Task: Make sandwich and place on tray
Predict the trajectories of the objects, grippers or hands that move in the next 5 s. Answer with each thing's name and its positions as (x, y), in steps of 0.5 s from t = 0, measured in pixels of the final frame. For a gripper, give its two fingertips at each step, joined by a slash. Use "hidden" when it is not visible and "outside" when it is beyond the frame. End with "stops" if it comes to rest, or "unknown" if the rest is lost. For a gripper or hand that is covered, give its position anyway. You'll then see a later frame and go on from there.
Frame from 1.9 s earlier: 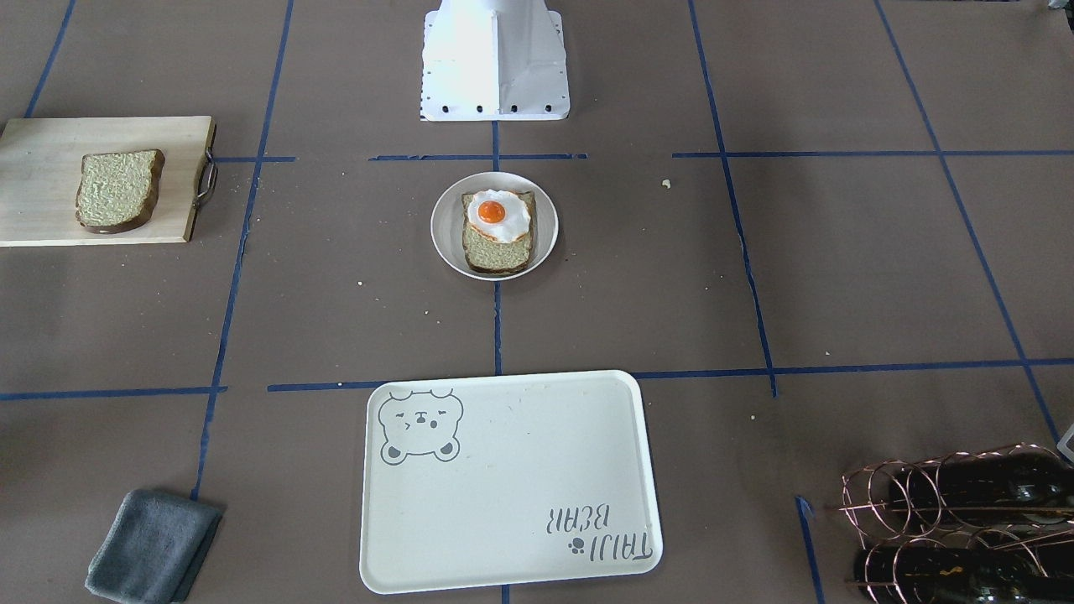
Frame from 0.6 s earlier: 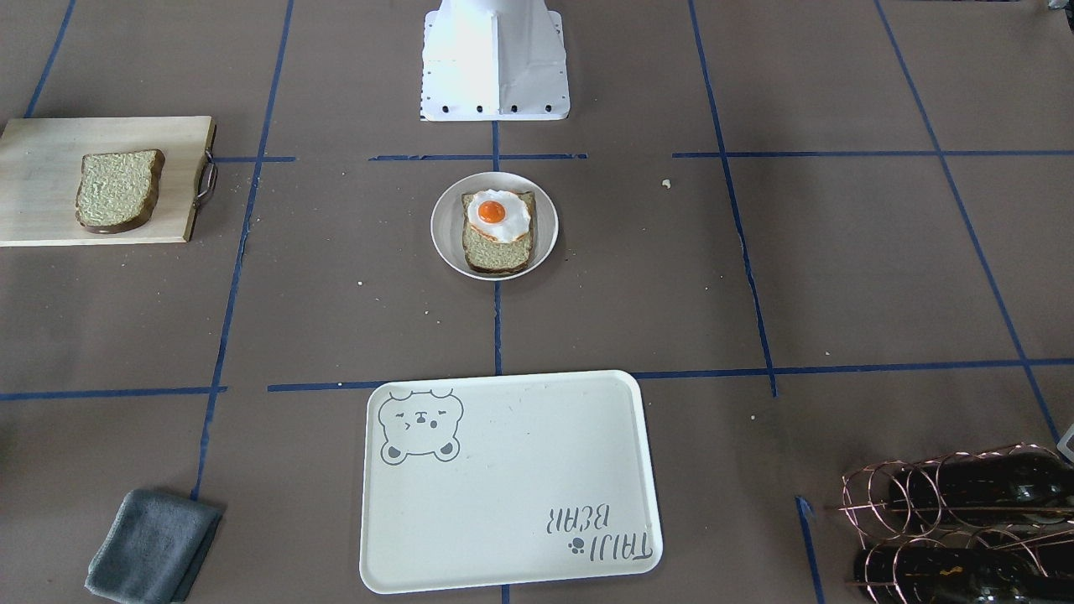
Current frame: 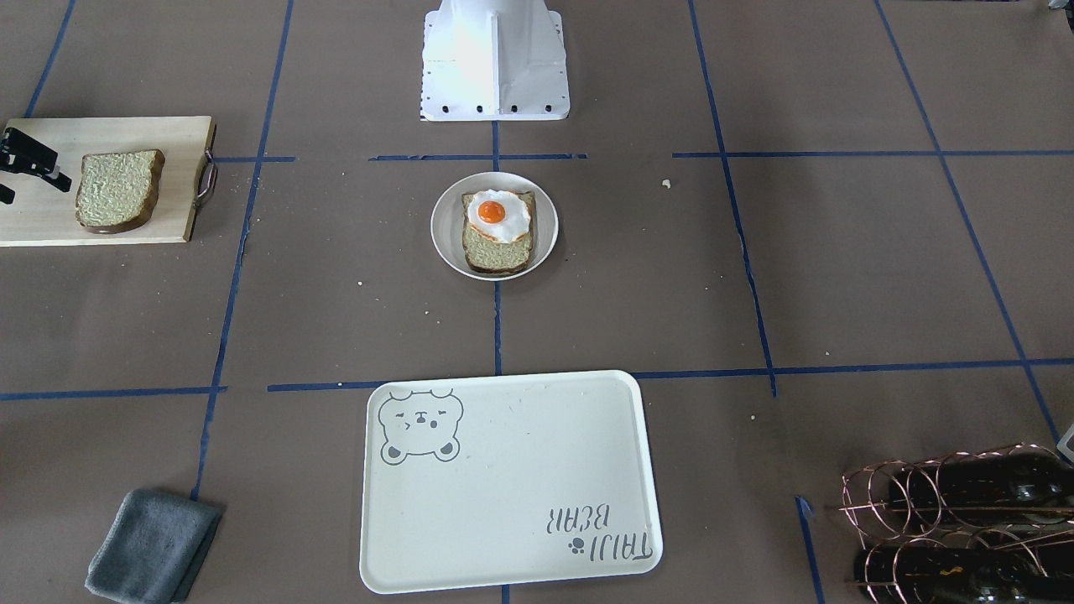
plain bread slice: (119, 190) (121, 189) (126, 189) (131, 188) (141, 186) (209, 186) (321, 189) (432, 192) (470, 202) (489, 214) (502, 222)
robot's left gripper: outside outside outside outside outside outside outside outside outside outside (1036, 228)/(980, 203)
robot's right gripper: (67, 187)/(15, 198) (95, 192)/(45, 198) (105, 195)/(66, 199) (106, 194)/(98, 195) (111, 190)/(106, 191) (128, 175)/(126, 176) (215, 181)/(214, 182) (396, 198)/(394, 199) (472, 203)/(469, 203) (473, 219)/(470, 219) (474, 218)/(462, 220)

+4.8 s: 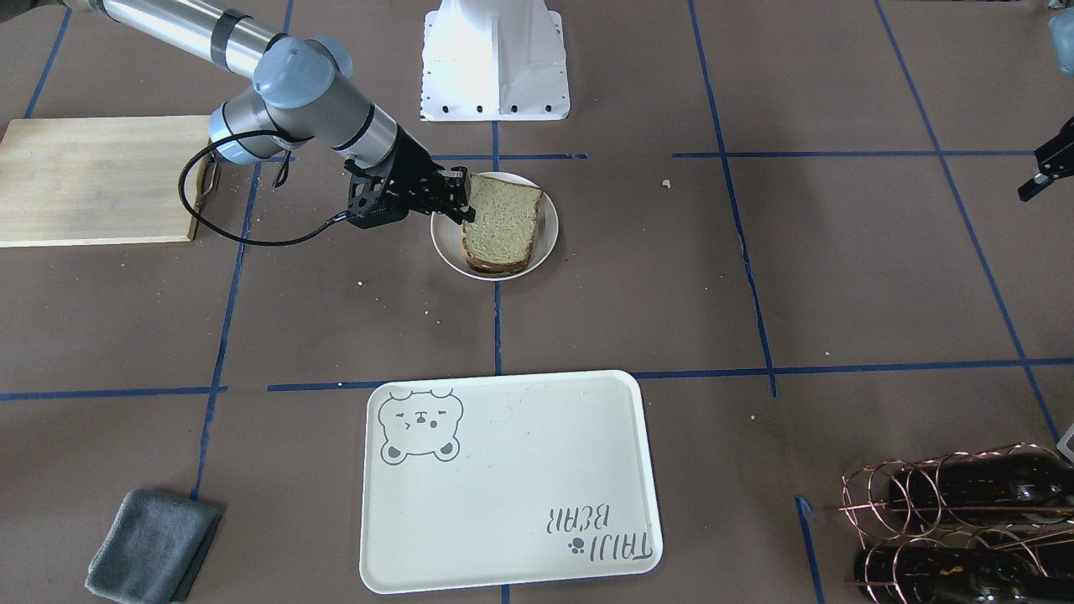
plain bread slice: (502, 221) (501, 222) (500, 223) (500, 223) (500, 223) (487, 239) (472, 257) (459, 282) (473, 393) (482, 459) (484, 460)
round white plate: (495, 225) (495, 225) (495, 225) (495, 225) (495, 225) (483, 240) (468, 258) (456, 284) (468, 392) (475, 455) (477, 457)
bread slice with fried egg: (498, 232) (498, 232) (498, 232) (498, 232) (498, 232) (486, 246) (472, 263) (459, 287) (472, 394) (481, 457) (482, 458)
robot's left gripper: outside/(1019, 199) (914, 223)/(870, 201) (715, 228)/(690, 222) (598, 218)/(580, 215) (558, 221)/(540, 219) (546, 224)/(533, 223) (532, 218)/(530, 218) (502, 263)/(499, 264) (508, 381)/(506, 383) (514, 410)/(511, 413) (549, 386)/(525, 403)
robot's right gripper: (470, 220)/(465, 221) (457, 213)/(424, 220) (340, 243)/(291, 249) (223, 264)/(157, 270) (148, 247)/(69, 257) (144, 246)/(65, 257) (145, 246)/(66, 257) (140, 245)/(62, 254) (139, 243)/(60, 253) (138, 243)/(60, 253) (127, 238)/(49, 247)

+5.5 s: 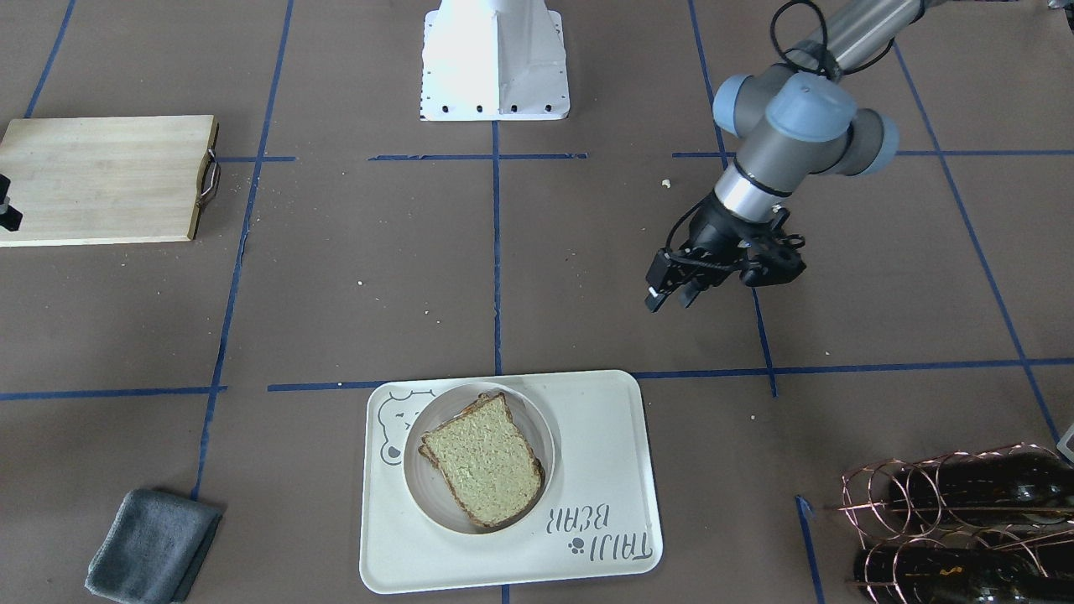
robot's left gripper: (676, 309)/(646, 314) (871, 254)/(834, 248) (1055, 200)/(1011, 187) outside outside outside outside outside outside outside outside
robot's right gripper: (16, 224)/outside outside outside outside outside outside outside outside outside outside outside

